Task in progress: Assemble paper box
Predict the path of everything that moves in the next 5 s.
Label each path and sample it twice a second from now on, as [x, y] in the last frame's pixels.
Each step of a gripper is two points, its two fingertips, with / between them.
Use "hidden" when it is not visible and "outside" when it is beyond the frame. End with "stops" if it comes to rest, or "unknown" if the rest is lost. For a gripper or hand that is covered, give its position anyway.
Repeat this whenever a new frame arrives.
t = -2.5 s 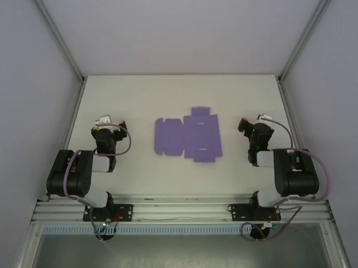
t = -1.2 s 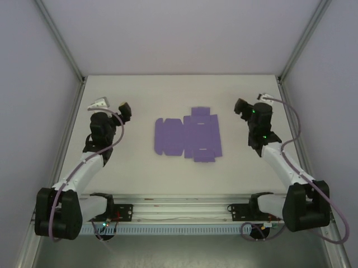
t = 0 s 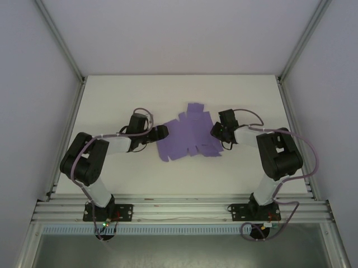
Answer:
purple paper box: [189, 135] [190, 134] [190, 130] [186, 112] [191, 113] [190, 113] [187, 124] [184, 142] [179, 145] [178, 142] [178, 138]
left gripper: [166, 133]/[164, 136] [166, 134]/[164, 137] [166, 130]/[165, 133] [167, 108]/[166, 112] [163, 108]/[162, 112] [161, 109]/[160, 112] [157, 115]/[139, 120] [159, 123]/[145, 130] [180, 103]/[167, 109] [175, 106]/[167, 110] [177, 110]/[174, 113]
right gripper: [213, 132]/[215, 135] [213, 132]/[215, 135] [215, 130]/[218, 134] [222, 117]/[235, 126] [221, 114]/[223, 117] [222, 117]/[223, 120] [214, 124]/[215, 127] [200, 133]/[203, 134] [194, 136]/[196, 137] [194, 134]/[196, 136] [194, 132]/[196, 133]

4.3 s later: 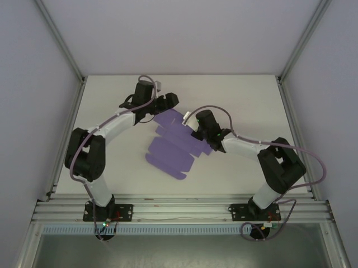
purple paper box: [178, 143] [178, 140] [178, 136] [179, 134] [180, 134] [178, 136] [176, 136] [175, 136] [181, 139] [183, 139] [182, 136]
left gripper: [177, 102]/[164, 108] [173, 111]/[171, 113] [182, 110]/[179, 113] [164, 111]/[156, 117] [153, 118]/[141, 123] [156, 123]/[144, 126] [159, 123]/[155, 125] [159, 125]/[157, 128] [171, 137]/[168, 139] [183, 144]/[176, 144] [186, 146]/[173, 140]
right gripper: [194, 135]/[196, 137] [194, 132]/[196, 134] [194, 131]/[197, 132] [197, 130]/[200, 131] [199, 130]/[201, 132] [199, 129]/[201, 131] [198, 126]/[200, 128] [197, 121]/[199, 124] [199, 124]/[201, 127] [199, 127]/[201, 130] [199, 128]/[201, 131]

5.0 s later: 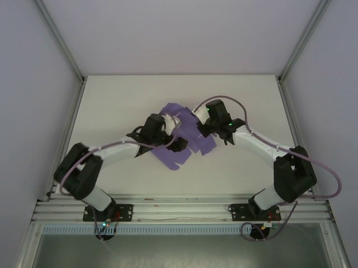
purple paper box: [182, 136] [185, 142] [186, 142] [187, 142] [187, 137] [188, 131] [191, 126] [191, 120] [191, 119] [191, 122] [192, 122]
left gripper: [186, 146]/[173, 140] [165, 127]/[152, 128] [163, 122]/[155, 125] [162, 123]/[159, 126] [163, 125]/[157, 123] [166, 128]/[155, 123] [163, 121]/[151, 122] [161, 114]/[150, 116] [162, 111]/[151, 112] [169, 114]/[159, 115] [177, 117]/[169, 119]
right gripper: [199, 128]/[201, 131] [199, 132]/[201, 134] [198, 131]/[200, 133] [200, 131]/[202, 132] [200, 131]/[203, 133] [200, 134]/[202, 136] [201, 125]/[203, 127] [202, 117]/[204, 119] [201, 119]/[203, 120] [199, 123]/[201, 125] [199, 124]/[201, 126]

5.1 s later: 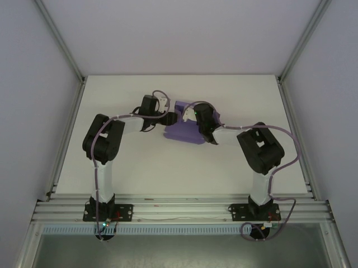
purple paper box: [192, 122] [193, 122] [193, 124] [188, 140] [186, 150] [183, 152] [182, 151] [187, 146] [184, 138] [181, 131] [180, 127]
left gripper: [178, 118]/[171, 119] [183, 114]/[178, 117] [180, 117]/[178, 119] [176, 132]/[173, 134] [178, 139]/[175, 141] [179, 140]/[177, 142] [181, 140]/[179, 142] [182, 137]/[180, 139] [177, 132]/[175, 134] [173, 127]/[171, 129] [174, 122]/[172, 123]
right gripper: [199, 125]/[201, 126] [199, 126]/[201, 128] [199, 126]/[202, 128] [189, 124]/[199, 123] [186, 126]/[199, 125] [186, 127]/[199, 128] [186, 126]/[199, 130] [188, 123]/[203, 127] [194, 126]/[204, 126] [198, 128]/[204, 125] [199, 122]/[205, 122]

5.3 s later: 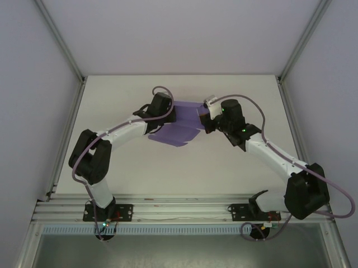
purple paper box: [180, 123] [177, 125] [175, 128] [175, 129] [176, 131] [176, 132] [177, 134] [178, 135] [175, 132] [173, 130] [175, 128]
left gripper: [175, 117]/[173, 118] [168, 119]/[166, 121] [166, 125]/[164, 126] [167, 125]/[165, 126] [168, 125]/[166, 127] [170, 124]/[168, 126] [178, 123]/[176, 125] [180, 123]/[177, 125] [171, 123]/[168, 125] [164, 123]/[162, 125] [164, 125]/[162, 126]
right gripper: [200, 117]/[205, 120] [197, 116]/[206, 118] [199, 103]/[211, 109] [198, 111]/[208, 114] [197, 118]/[205, 119] [196, 124]/[203, 122] [194, 126]/[204, 120] [194, 128]/[204, 118] [198, 120]/[211, 116] [195, 115]/[209, 116] [188, 115]/[200, 118]

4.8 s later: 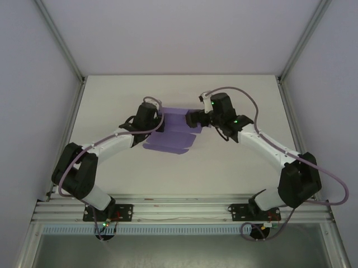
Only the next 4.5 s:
right gripper: [187, 118]/[200, 119] [189, 110]/[201, 117] [203, 123]/[215, 126] [201, 124]/[213, 127] [195, 121]/[208, 123] [196, 119]/[209, 122] [197, 117]/[210, 121] [194, 118]/[206, 122] [190, 121]/[202, 122] [185, 123]/[197, 123]

